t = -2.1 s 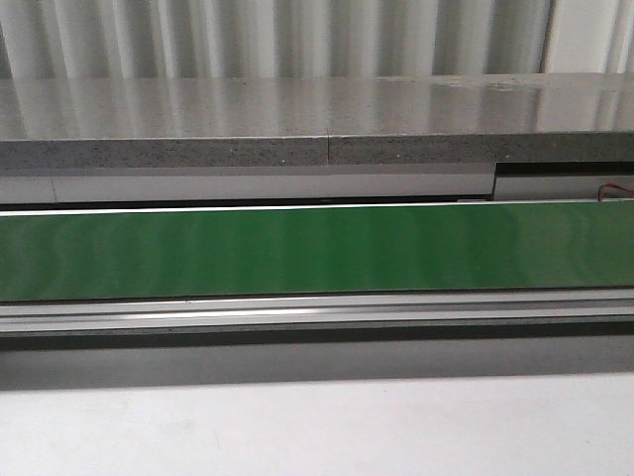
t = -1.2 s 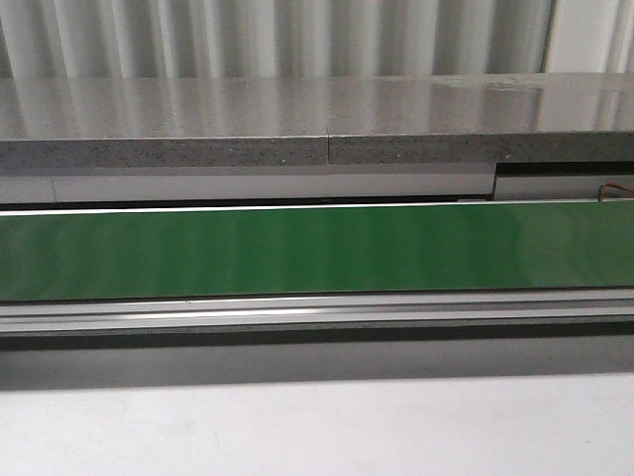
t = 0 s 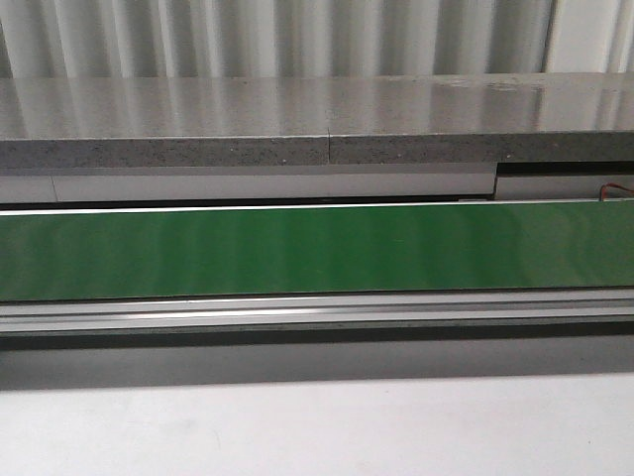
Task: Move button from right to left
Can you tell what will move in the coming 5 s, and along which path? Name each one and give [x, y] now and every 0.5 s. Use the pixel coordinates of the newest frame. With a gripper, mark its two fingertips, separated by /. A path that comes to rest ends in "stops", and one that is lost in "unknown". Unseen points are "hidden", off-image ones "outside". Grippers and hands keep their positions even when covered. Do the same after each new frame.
yellow-capped push button: hidden hidden hidden hidden hidden hidden hidden [632, 159] [627, 212] [605, 219] [578, 222]

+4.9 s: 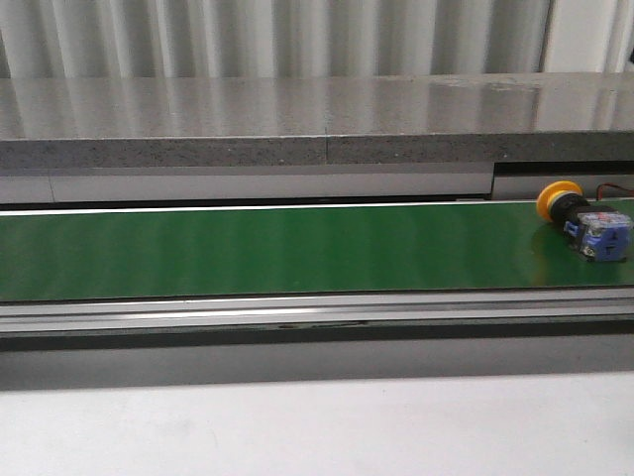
yellow-capped push button: [584, 222] [552, 223] [520, 224] [486, 225] [457, 226] [422, 227] [388, 228] [355, 229] [321, 229] [288, 230] [251, 231]
robot's left gripper: outside outside outside outside outside outside outside outside outside [86, 175]/[171, 158] [204, 229]/[288, 214]

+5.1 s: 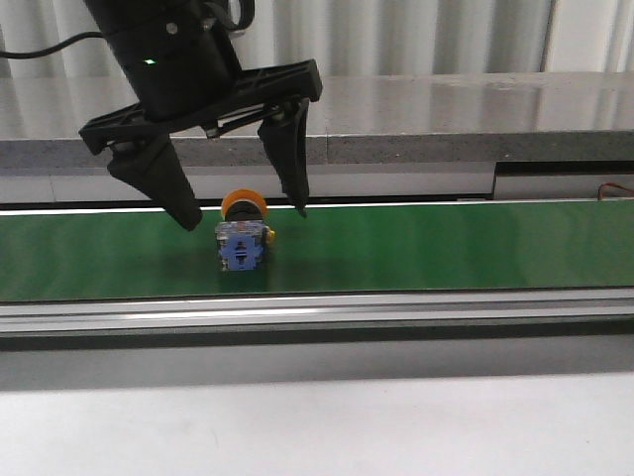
yellow-capped push button: [244, 231] [211, 232] [203, 217] [32, 142] hidden hidden hidden hidden hidden hidden hidden
robot's left gripper: [210, 239]/[293, 225] [197, 273]/[263, 267] [194, 255]/[234, 252] [14, 174]/[55, 176] outside outside outside outside outside outside outside

